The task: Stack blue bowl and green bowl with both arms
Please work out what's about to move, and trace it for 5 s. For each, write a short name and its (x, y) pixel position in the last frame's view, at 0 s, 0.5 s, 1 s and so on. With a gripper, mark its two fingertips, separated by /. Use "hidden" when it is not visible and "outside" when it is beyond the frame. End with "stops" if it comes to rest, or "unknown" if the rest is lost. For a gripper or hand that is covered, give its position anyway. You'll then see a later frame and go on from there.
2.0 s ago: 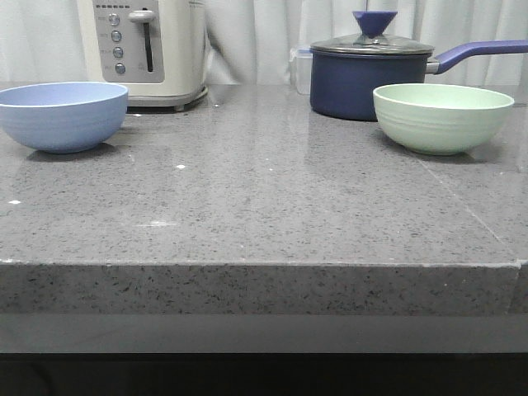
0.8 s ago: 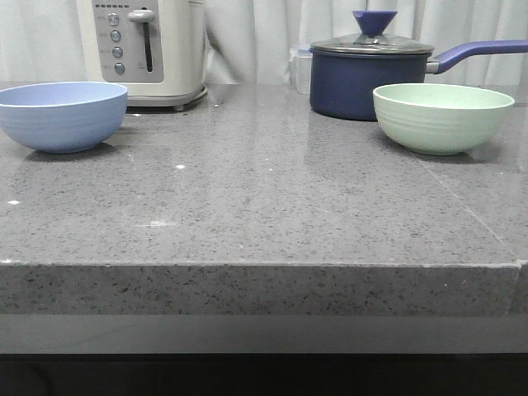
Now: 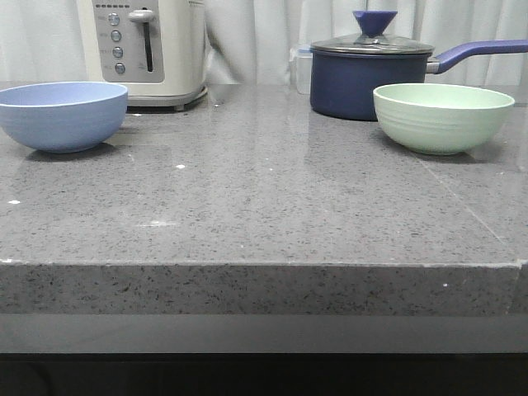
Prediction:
green bowl: (444, 118) (444, 118) (444, 118) (444, 118) (444, 118) (435, 105) (411, 70) (287, 97) (264, 122) (263, 129) (262, 130)
right gripper: outside outside outside (511, 60)/(526, 66) (490, 89)/(515, 96) (468, 98)/(495, 104) (450, 61)/(468, 66) (328, 91)/(344, 92) (305, 111)/(324, 110) (321, 69)/(342, 66) (378, 45)/(395, 46)

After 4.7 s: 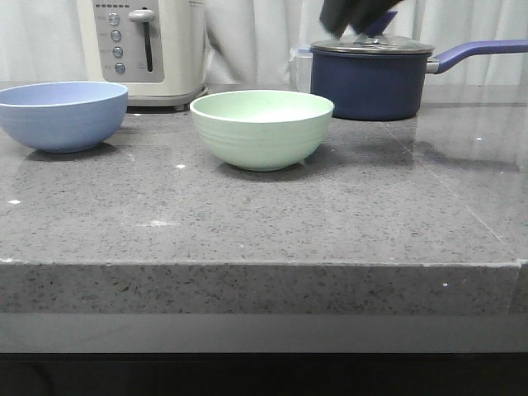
blue bowl: (60, 116) (60, 116) (60, 116) (60, 116) (60, 116) (60, 116) (60, 116) (60, 116) (60, 116) (58, 103) (111, 88)
left gripper: outside outside outside outside outside outside outside (24, 93)/(0, 95) (31, 108)/(5, 112) (25, 97)/(4, 101) (76, 84)/(55, 88)
right gripper: (334, 36)/(356, 33) (411, 52)/(425, 57) (397, 118)/(408, 123) (361, 142)/(371, 147) (348, 142)/(358, 148) stops

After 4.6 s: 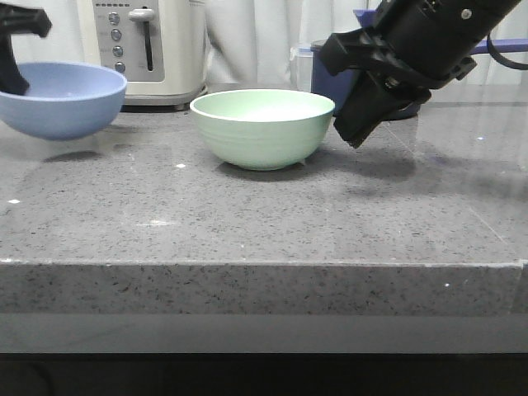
blue bowl: (58, 100) (122, 85) (186, 71) (250, 56) (253, 66) (255, 73) (256, 82) (259, 92) stops
left gripper: (24, 94)/(3, 98) (87, 82)/(67, 85) (150, 69)/(130, 73) (213, 57)/(193, 60) (217, 67)/(197, 70) (219, 74)/(198, 76) (227, 74)/(198, 79) (238, 73)/(199, 81) outside outside outside
right gripper: (346, 142)/(356, 148) (346, 142)/(356, 148) (346, 142)/(356, 148) (346, 142)/(356, 148) (346, 142)/(356, 148) (346, 142)/(356, 148) (346, 142)/(356, 148) (346, 142)/(356, 148) (346, 142)/(356, 148) (346, 142)/(356, 148) (363, 117)/(374, 123)

